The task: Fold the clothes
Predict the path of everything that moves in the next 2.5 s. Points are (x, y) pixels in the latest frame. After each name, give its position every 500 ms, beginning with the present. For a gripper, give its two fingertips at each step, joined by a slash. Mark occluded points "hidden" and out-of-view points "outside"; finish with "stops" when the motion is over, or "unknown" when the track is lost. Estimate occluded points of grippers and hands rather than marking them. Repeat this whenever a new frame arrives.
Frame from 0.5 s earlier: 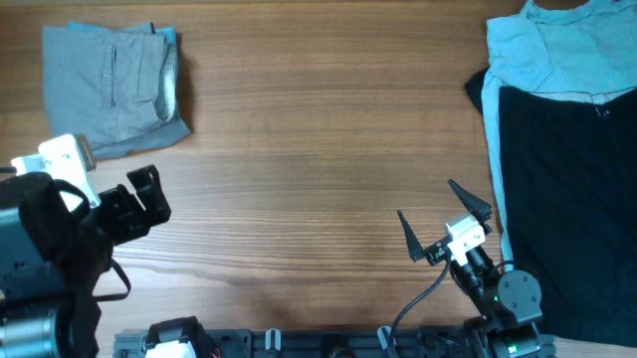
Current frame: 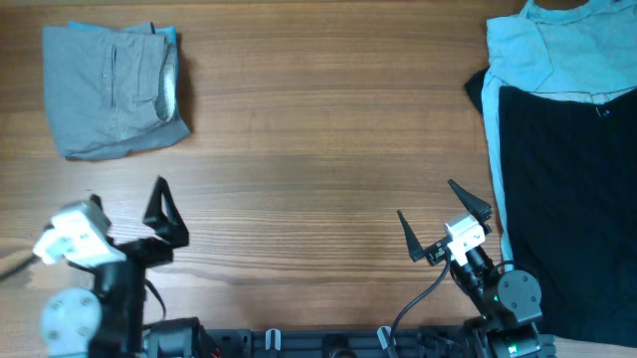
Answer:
robot's left gripper: (101, 195)/(162, 180) (125, 192)/(178, 181) (152, 198)/(192, 184) stops

